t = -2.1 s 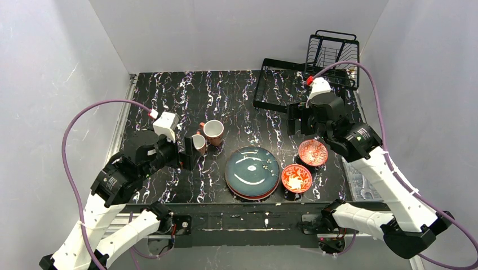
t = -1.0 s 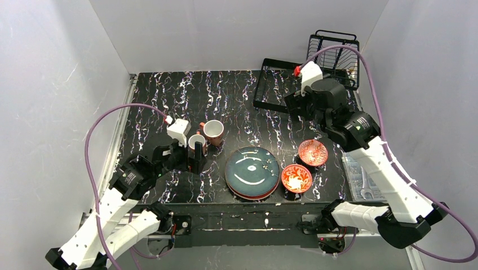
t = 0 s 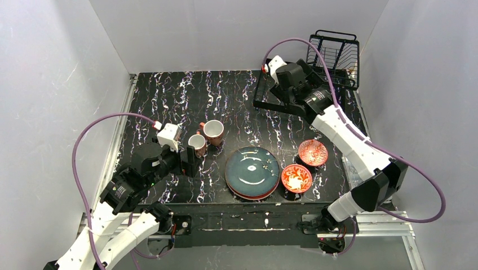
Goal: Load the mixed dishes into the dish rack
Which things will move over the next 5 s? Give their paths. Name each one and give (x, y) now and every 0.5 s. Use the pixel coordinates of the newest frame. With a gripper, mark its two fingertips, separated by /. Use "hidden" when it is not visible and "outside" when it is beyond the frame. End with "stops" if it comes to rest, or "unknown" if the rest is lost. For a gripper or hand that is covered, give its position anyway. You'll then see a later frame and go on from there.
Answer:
robot's right gripper: (297, 93)/(315, 77) (317, 89)/(335, 75) (320, 86)/(338, 75) (319, 89)/(337, 78) (319, 89)/(331, 81) (319, 87)/(320, 86) (314, 88)/(319, 84) (316, 83)/(335, 71) (319, 76)/(339, 66) (319, 75)/(334, 69) (322, 74)/(326, 72)

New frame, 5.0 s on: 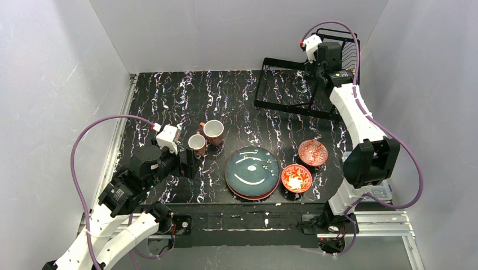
black wire dish rack: (308, 77) (308, 78) (302, 83) (293, 88) (288, 91) (288, 91) (288, 91) (288, 91) (288, 91) (287, 93) (287, 98)
robot's right gripper: (322, 74)/(327, 71) (319, 76)/(323, 73) (304, 81)/(308, 79) (284, 83)/(287, 81) (275, 83)/(277, 82) (267, 91)/(281, 80) (283, 91)/(300, 81) (277, 95)/(292, 86) (279, 99)/(287, 95) (275, 100)/(275, 100) (269, 100)/(269, 100)

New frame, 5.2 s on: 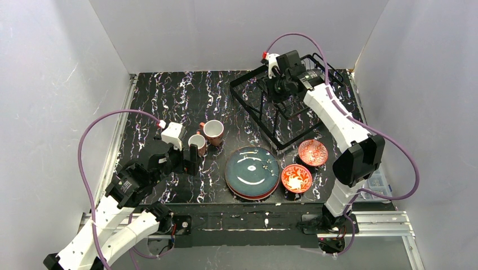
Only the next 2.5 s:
black wire dish rack: (287, 99) (285, 103) (282, 104) (276, 104) (270, 105) (264, 106)
robot's right gripper: (269, 100)/(269, 100) (263, 100)/(263, 100) (255, 98)/(255, 98) (244, 92)/(244, 92) (235, 88)/(235, 88) (226, 88)/(226, 88)

